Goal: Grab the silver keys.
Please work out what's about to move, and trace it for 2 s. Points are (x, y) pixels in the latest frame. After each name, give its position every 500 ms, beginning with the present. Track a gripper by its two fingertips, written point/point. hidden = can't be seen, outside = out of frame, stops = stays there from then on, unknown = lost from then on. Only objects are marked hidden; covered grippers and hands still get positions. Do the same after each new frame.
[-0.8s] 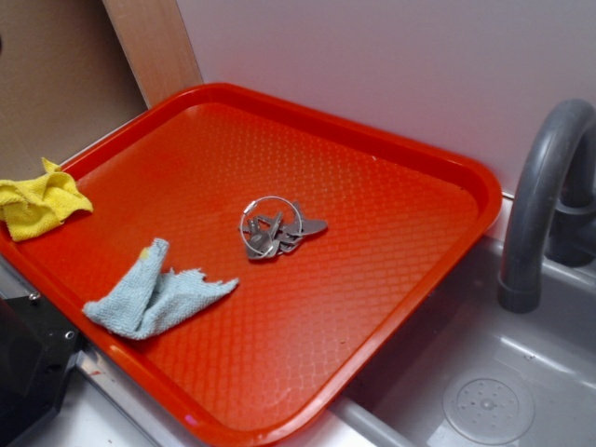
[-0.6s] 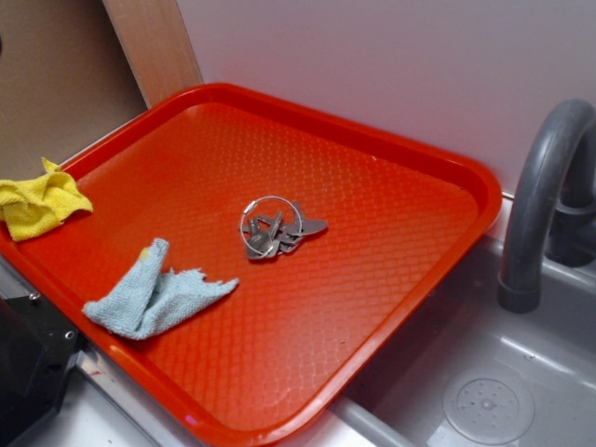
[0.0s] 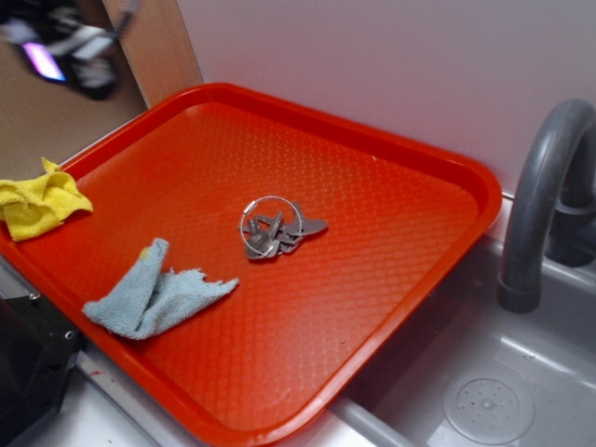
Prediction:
silver keys on a wire ring: (277, 229) (277, 229) (275, 230) (274, 230) (239, 199)
robot's right gripper: (73, 84)/(109, 96) (204, 154)/(238, 157) (237, 210)/(264, 222) (247, 223)/(260, 229) (233, 199)/(243, 203)

